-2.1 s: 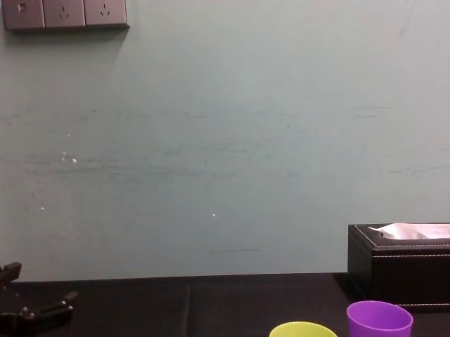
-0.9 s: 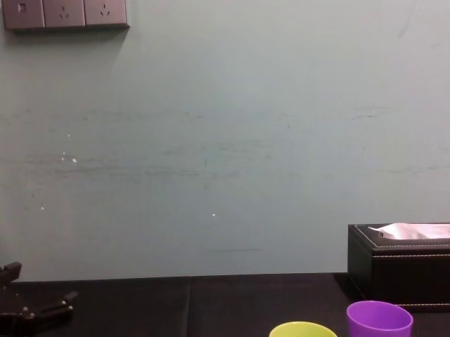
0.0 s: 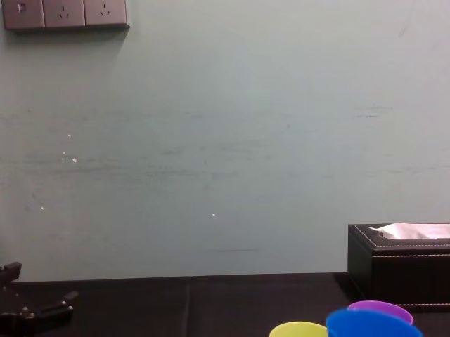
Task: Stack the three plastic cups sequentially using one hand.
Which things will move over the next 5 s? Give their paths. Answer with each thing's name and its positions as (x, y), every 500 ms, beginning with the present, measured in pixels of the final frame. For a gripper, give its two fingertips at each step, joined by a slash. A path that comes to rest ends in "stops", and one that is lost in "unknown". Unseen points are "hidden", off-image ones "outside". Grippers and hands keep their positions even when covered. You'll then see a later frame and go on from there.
blue plastic cup: (373, 336) (366, 289) (343, 267) (319, 279) (300, 289) (301, 296) (302, 302) (304, 324) (304, 334) stops
right gripper: outside (341, 298)/(373, 275) (320, 272)/(350, 254) (296, 284)/(327, 264) (277, 294)/(310, 273) (278, 302)/(310, 280) (280, 309)/(311, 287) (277, 312)/(315, 286) (275, 313)/(317, 284) (299, 274)/(343, 250) (363, 292)/(409, 265)

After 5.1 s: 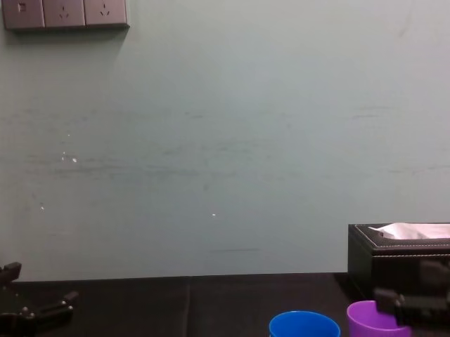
right gripper: (377, 299)/(423, 271) (395, 336)/(441, 307) outside outside (355, 336)/(397, 336) (353, 336)/(394, 336) (352, 336)/(391, 336) (351, 336)/(388, 334) (350, 336)/(385, 333) (351, 336)/(384, 333) (352, 336)/(382, 324)

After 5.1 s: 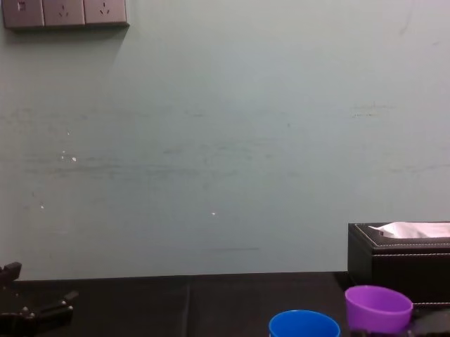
purple plastic cup: (377, 321) (370, 277) (348, 237) (326, 255) (317, 279) (315, 288) (314, 292) (313, 296) (307, 319) (304, 329) (304, 329)
right gripper: (352, 336)/(382, 319) (345, 282)/(375, 265) (322, 241)/(354, 226) (300, 259)/(332, 242) (291, 286)/(323, 267) (289, 296)/(321, 275) (288, 301)/(320, 279) (287, 306)/(319, 284) (284, 308)/(325, 279) (307, 281)/(357, 255) (347, 254)/(403, 237)

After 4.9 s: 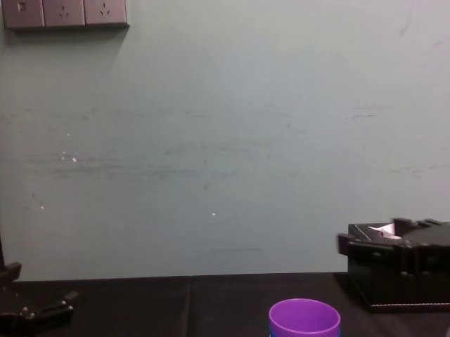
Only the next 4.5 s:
right gripper: (340, 244)/(395, 226) (376, 296)/(436, 279) (383, 307)/(443, 290) stops

